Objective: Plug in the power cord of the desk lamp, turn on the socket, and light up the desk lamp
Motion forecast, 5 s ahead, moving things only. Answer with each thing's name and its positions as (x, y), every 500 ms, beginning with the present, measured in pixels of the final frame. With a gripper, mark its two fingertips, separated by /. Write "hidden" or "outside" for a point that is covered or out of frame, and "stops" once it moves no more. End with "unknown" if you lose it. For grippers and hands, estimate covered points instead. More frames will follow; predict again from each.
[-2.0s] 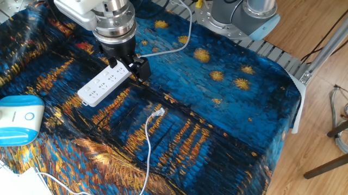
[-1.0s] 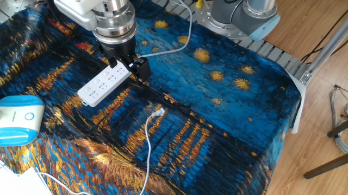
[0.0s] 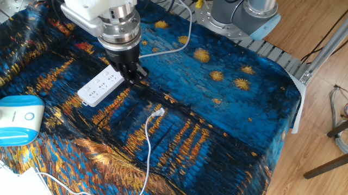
gripper: (132, 83)/(131, 83) (145, 92)/(145, 92) (156, 89)/(155, 89) (146, 88)/(146, 88) (147, 87)/(146, 86) (148, 81)/(148, 81) (151, 75)/(151, 75) (148, 73)/(147, 73) (148, 73)/(148, 73) (153, 76)/(152, 75) (156, 95)/(147, 90)

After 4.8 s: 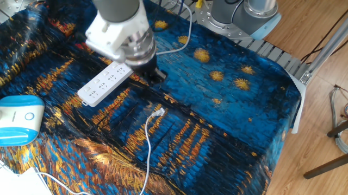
gripper: (155, 84)/(151, 82) (154, 110)/(144, 104) (154, 120)/(144, 113) (153, 123)/(143, 116) (156, 119)/(146, 112) (161, 118)/(152, 111) stops

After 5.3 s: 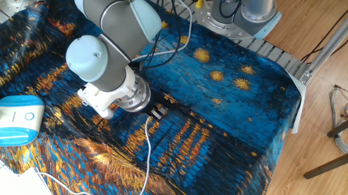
gripper: (160, 117)/(153, 110) (160, 118)/(153, 111) (160, 119)/(153, 113) (160, 117)/(153, 111) (161, 117)/(154, 111) (160, 117)/(155, 112) (161, 117)/(154, 111) (160, 118)/(153, 112) (161, 117)/(155, 112) (161, 116)/(159, 113) (161, 115)/(161, 114)

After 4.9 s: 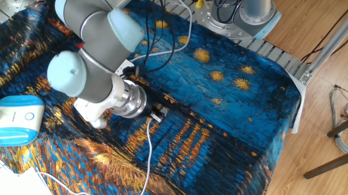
white power plug: (161, 113) (140, 105) (115, 95) (97, 86) (90, 85) (83, 82) (84, 77) (85, 76) (85, 76) (82, 79) (82, 85)
gripper: (161, 115)/(161, 114) (139, 108)/(138, 108) (114, 97)/(113, 97) (97, 87)/(96, 87) (89, 87)/(88, 87) (82, 84)/(81, 84) (83, 81)/(82, 80) (84, 78)/(84, 78) (84, 79)/(83, 79) (79, 83)/(79, 83) (81, 89)/(81, 89)

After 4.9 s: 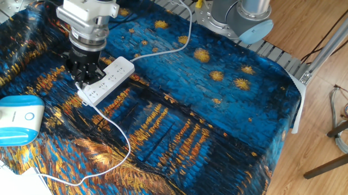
white power plug: (81, 84) (86, 87) (89, 86) (89, 86) (87, 87) (84, 89) (86, 91) stops
gripper: (80, 87)/(80, 87) (83, 90)/(83, 90) (89, 88)/(89, 88) (90, 87)/(90, 87) (87, 88)/(86, 88) (84, 90)/(83, 90) (86, 92)/(85, 92) stops

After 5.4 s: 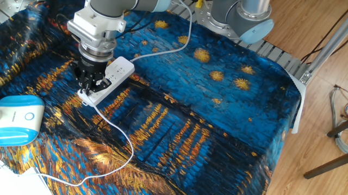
gripper: (86, 93)/(86, 93) (86, 93)/(85, 93) (86, 94)/(86, 93) (88, 93)/(87, 92) (89, 92)/(89, 92) (89, 92)/(89, 91) (88, 92)/(88, 92) (90, 93)/(90, 93) (93, 93)/(92, 93) stops

